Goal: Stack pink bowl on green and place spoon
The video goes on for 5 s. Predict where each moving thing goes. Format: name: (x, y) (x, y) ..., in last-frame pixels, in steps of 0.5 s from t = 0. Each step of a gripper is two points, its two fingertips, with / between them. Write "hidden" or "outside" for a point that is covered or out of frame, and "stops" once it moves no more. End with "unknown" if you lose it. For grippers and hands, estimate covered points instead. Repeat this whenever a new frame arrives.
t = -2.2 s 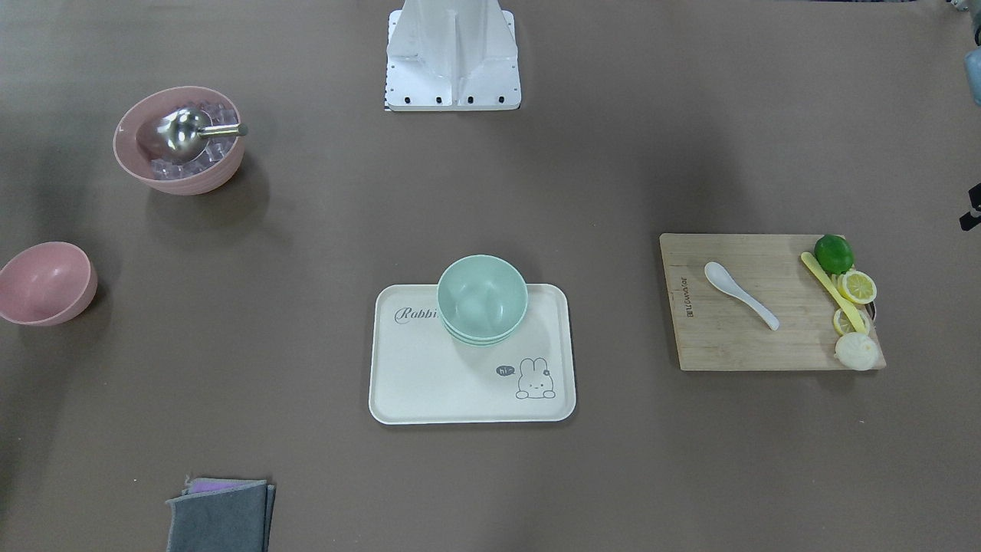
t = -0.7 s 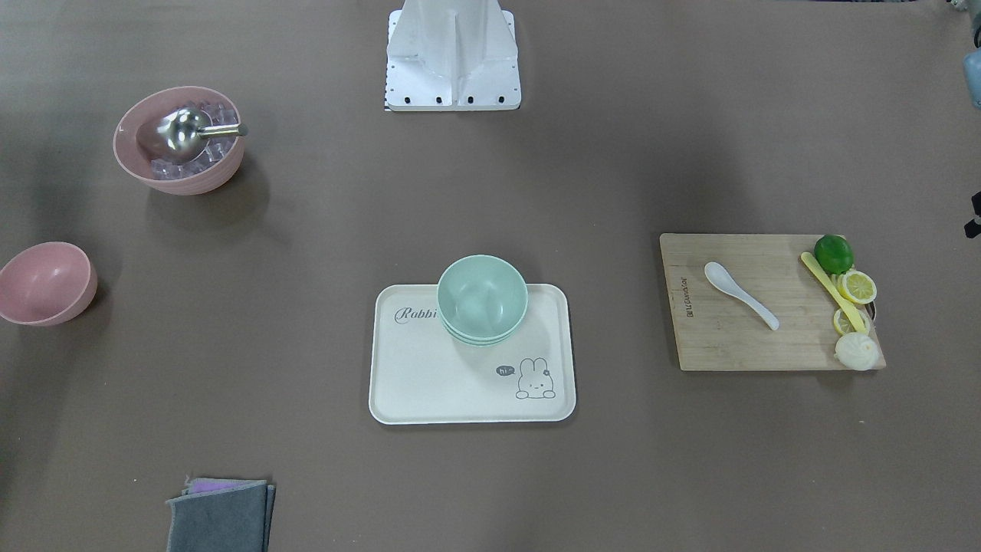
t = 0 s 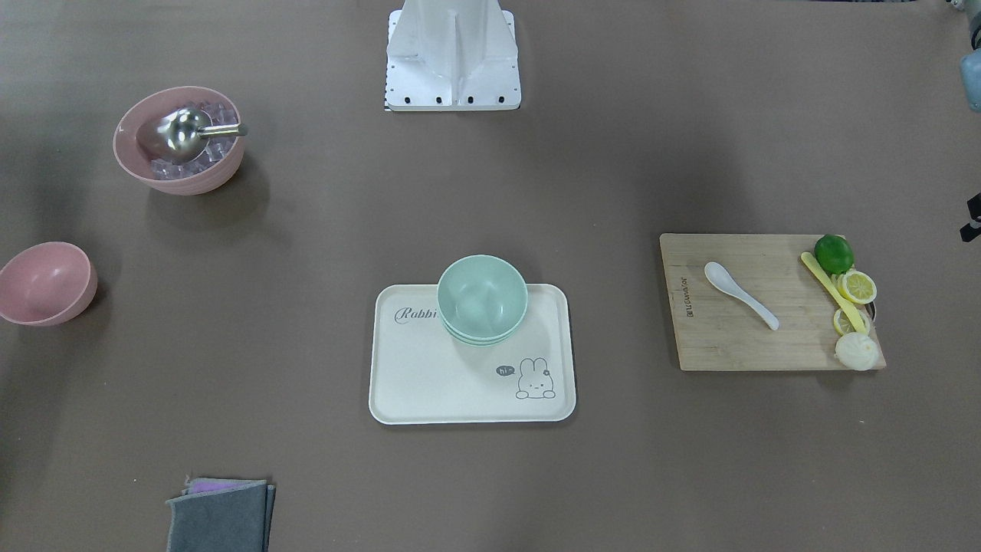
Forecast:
small pink bowl: (46, 284) (46, 284) (46, 284) (46, 284) (46, 284) (53, 280) (61, 276) (195, 277) (340, 278) (486, 279) (493, 289)
robot's left gripper: outside/(965, 241) outside/(964, 242) outside/(955, 243) outside/(953, 247) outside/(949, 249) outside/(949, 250) outside/(945, 252) (919, 278)/(860, 276) (805, 281)/(752, 285) (780, 279)/(728, 283) (766, 273)/(719, 287)
robot's right gripper: outside outside outside outside (0, 282)/outside (19, 285)/outside (21, 287)/(18, 287) (123, 292)/(121, 292) (364, 276)/(362, 276) (460, 274)/(457, 273) (464, 283)/(461, 282)

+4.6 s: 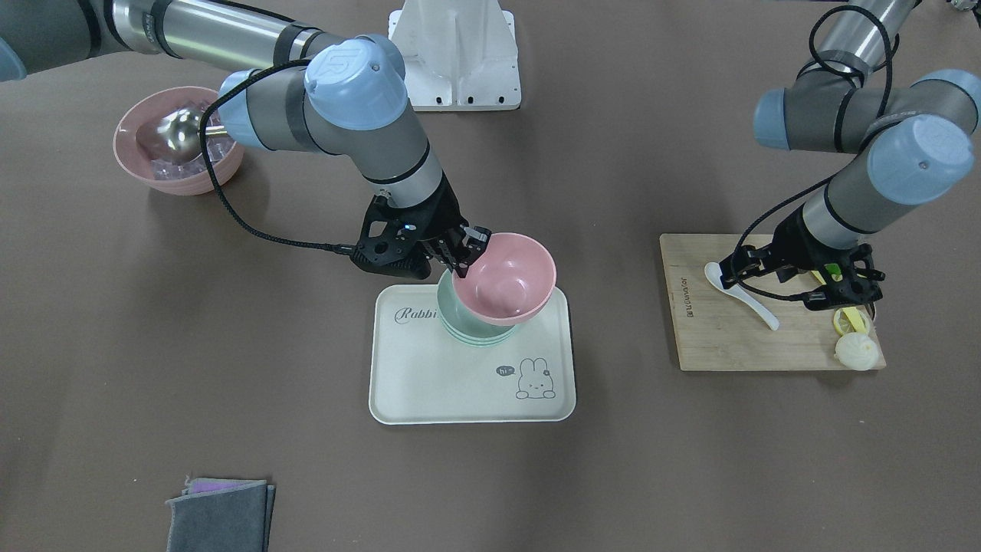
small pink bowl: (504, 279) (491, 290) (483, 297) stops
white spoon: (739, 293) (739, 293) (740, 292) (730, 291) (682, 297) (626, 294) (569, 290) (512, 286) (479, 289) (455, 293) (455, 293)
robot's left gripper: (778, 278)/(726, 283) (766, 274)/(720, 289) (773, 288)/(736, 303) (752, 298)/(745, 302) (699, 309)/(696, 311) (594, 307)/(591, 308) (529, 302)/(526, 303) (510, 298)/(506, 298) (520, 296)/(488, 299) (617, 290)/(565, 292) (833, 281)/(781, 272)
robot's right gripper: (462, 275)/(460, 275) (465, 283)/(461, 282) (484, 286)/(444, 278) (459, 282)/(403, 270) (395, 278)/(340, 268) (281, 286)/(227, 281) (229, 290)/(174, 286) (220, 291)/(166, 286) (218, 292)/(164, 286) (191, 295)/(135, 292) (56, 300)/outside

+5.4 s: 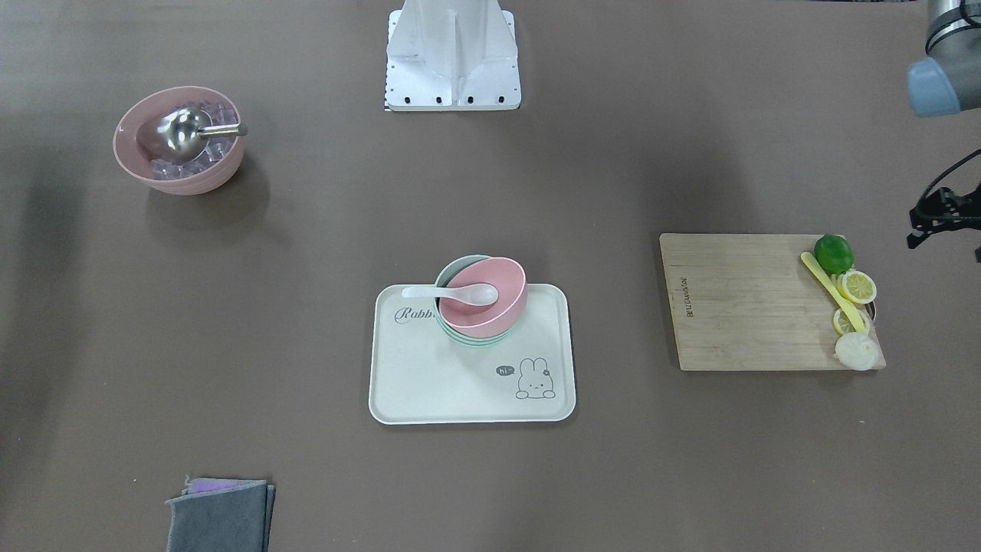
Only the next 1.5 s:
robot's left gripper: (972, 259)/(910, 246) outside/(952, 230) stops

